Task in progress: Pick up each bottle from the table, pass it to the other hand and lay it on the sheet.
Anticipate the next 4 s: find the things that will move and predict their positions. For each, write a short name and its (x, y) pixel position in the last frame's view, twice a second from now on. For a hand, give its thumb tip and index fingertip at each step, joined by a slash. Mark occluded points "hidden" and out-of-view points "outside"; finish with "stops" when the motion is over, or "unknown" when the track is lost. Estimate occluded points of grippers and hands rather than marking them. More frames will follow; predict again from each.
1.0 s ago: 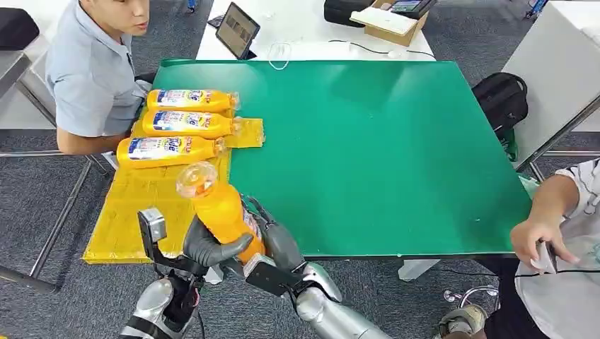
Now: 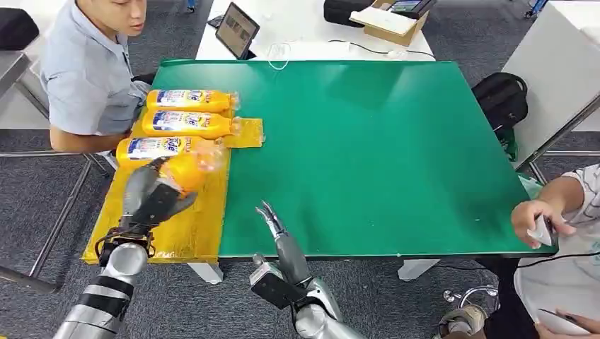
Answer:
orange detergent bottle: (180, 174) (182, 191) (169, 198) (174, 195) (185, 199) stops
left robot hand: (195, 196)/(168, 159) (185, 208)/(193, 172) (176, 214)/(185, 179) (186, 216)/(195, 172) (213, 229)/(212, 173) (204, 192)/(175, 138) (191, 197)/(147, 155) (202, 211)/(155, 168) (220, 228)/(171, 180)
right robot hand: (257, 257)/(263, 202) (252, 256)/(253, 195) (253, 257)/(252, 195) (254, 258)/(252, 195) (258, 254)/(256, 195) (262, 253)/(267, 193) (295, 258)/(325, 185) (310, 242)/(361, 177) (321, 220)/(391, 169)
hand of person in blue shirt: outside outside (134, 118)/(139, 127) (215, 30)/(220, 25) (250, 51)/(256, 55) (249, 41)/(255, 47) (246, 41)/(254, 46) (238, 30)/(245, 30) (229, 15)/(233, 10)
right hand of person in white shirt: (574, 231)/(538, 246) (577, 222)/(542, 238) (568, 224)/(533, 240) (565, 223)/(531, 240) (566, 223)/(532, 240) (573, 207)/(539, 214) (545, 206)/(519, 204) (539, 206)/(516, 203) (538, 206)/(517, 203)
left hand of person in white shirt: (558, 312)/(536, 326) (520, 324)/(497, 336) (534, 315)/(502, 321) (571, 291)/(532, 299) (583, 306)/(565, 326) outside outside outside outside

